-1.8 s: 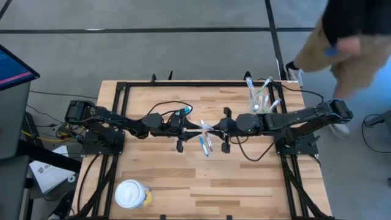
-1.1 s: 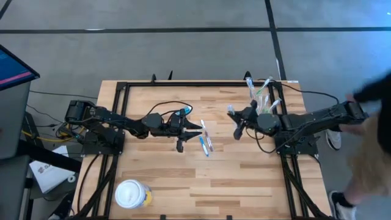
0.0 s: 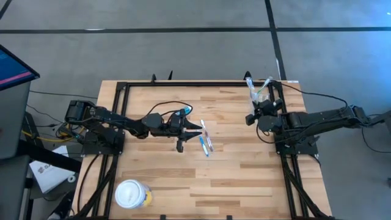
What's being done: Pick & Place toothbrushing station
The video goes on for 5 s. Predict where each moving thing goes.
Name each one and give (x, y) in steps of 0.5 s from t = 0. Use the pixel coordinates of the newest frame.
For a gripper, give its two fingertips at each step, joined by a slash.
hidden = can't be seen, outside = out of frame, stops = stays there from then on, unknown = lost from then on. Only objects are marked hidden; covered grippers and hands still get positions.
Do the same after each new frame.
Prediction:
robot's right gripper: (253, 101)/(254, 101) (251, 100)/(252, 99) (248, 98)/(249, 98) (255, 98)/(256, 98) (257, 100)/(258, 100) (255, 104)/(255, 104) (254, 106)/(255, 105) (253, 108)/(254, 108) (253, 108)/(255, 107) (252, 107)/(256, 105) (254, 97)/(259, 94)

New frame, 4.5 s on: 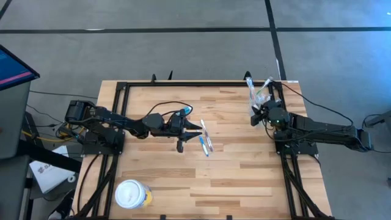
robot's left gripper: (203, 128)/(202, 133) (203, 128)/(202, 133) (202, 128)/(202, 133) (199, 125)/(200, 129) (197, 122)/(198, 126) (195, 121)/(197, 127) (196, 121)/(196, 129) (196, 123)/(196, 129) (196, 123)/(196, 129) (195, 131)/(196, 136) (196, 135)/(196, 136)
robot's right gripper: (252, 107)/(256, 105) (254, 97)/(259, 94) (249, 103)/(252, 99) (234, 119)/(236, 114) (229, 123)/(230, 118) stops

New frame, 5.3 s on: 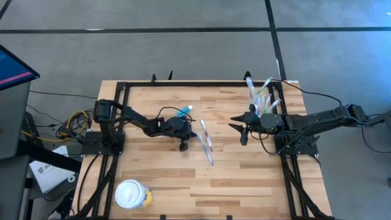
wrapped blue toothbrush: (205, 149) (206, 146) (207, 143) (213, 142) (217, 144) (219, 144) (217, 149) (213, 142) (215, 140) (220, 136) (231, 126)
robot's left gripper: (196, 136)/(196, 136) (198, 132)/(198, 132) (198, 128)/(198, 128) (207, 129)/(207, 129) (211, 129)/(211, 129) (213, 129)/(213, 129) (215, 131)/(215, 131) (215, 131)/(215, 131) (214, 128)/(214, 130) (213, 126)/(213, 129) (213, 133)/(213, 136)
robot's right gripper: (229, 124)/(230, 119) (225, 127)/(227, 122) (222, 131)/(223, 126) (222, 133)/(222, 128) (222, 135)/(222, 130) (221, 137)/(220, 132) (217, 141)/(216, 136) (215, 138)/(215, 138) (216, 137)/(216, 137) (224, 130)/(224, 130) (235, 121)/(235, 121)

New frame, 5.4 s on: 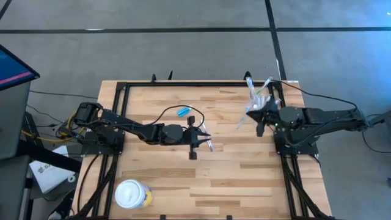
wrapped blue toothbrush: (243, 119) (255, 116) (262, 114) (262, 114) (262, 114) (261, 115) (260, 116) (260, 116) (261, 114) (263, 112) (264, 111)
robot's left gripper: (211, 135)/(211, 138) (211, 135)/(211, 138) (211, 135)/(211, 138) (211, 135)/(211, 138) (211, 135)/(211, 138) (211, 135)/(211, 138) (211, 135)/(211, 138) (211, 135)/(211, 138) (211, 135)/(211, 138) (211, 133)/(211, 136) (205, 120)/(206, 122)
robot's right gripper: (246, 113)/(246, 113) (262, 104)/(262, 104) (267, 104)/(267, 104) (267, 105)/(267, 105) (266, 107)/(266, 107) (263, 110)/(263, 110) (261, 112)/(261, 112) (260, 113)/(263, 112) (261, 111)/(266, 108) (262, 107)/(266, 104) (252, 111)/(255, 108)

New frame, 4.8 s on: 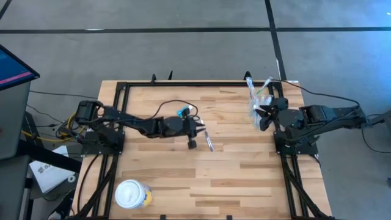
wrapped purple toothbrush: (207, 136) (207, 136) (207, 136) (207, 136) (206, 137) (205, 138) (205, 138) (206, 138) (206, 139) (208, 144) (209, 145)
robot's left gripper: (206, 125)/(206, 128) (207, 119)/(207, 122) (209, 118)/(210, 125) (207, 116)/(208, 123) (206, 123)/(207, 129) (200, 125)/(200, 130) (196, 119)/(197, 125) (197, 120)/(197, 126) (199, 123)/(199, 128) (200, 129)/(200, 129) (201, 131)/(201, 132)
robot's right gripper: (256, 110)/(260, 107) (246, 114)/(249, 110) (240, 120)/(243, 115) stops

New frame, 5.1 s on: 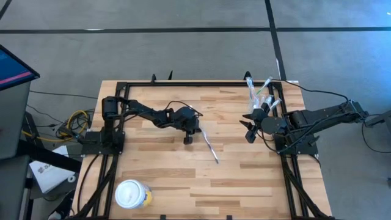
wrapped purple toothbrush: (209, 145) (209, 146) (210, 146) (211, 148) (211, 149) (212, 148) (212, 142) (208, 133) stops
robot's left gripper: (201, 131)/(201, 132) (201, 130)/(201, 133) (202, 129)/(202, 133) (203, 131)/(202, 134) (203, 131)/(203, 134) (203, 132)/(203, 132) (208, 126)/(208, 126) stops
robot's right gripper: (240, 121)/(243, 116) (240, 121)/(243, 116) (240, 121)/(243, 116) (240, 121)/(243, 116) (240, 121)/(243, 116) (240, 121)/(243, 116) (239, 124)/(241, 119) (229, 130)/(231, 125) (218, 134)/(219, 128) (212, 132)/(213, 127) (210, 133)/(211, 127)

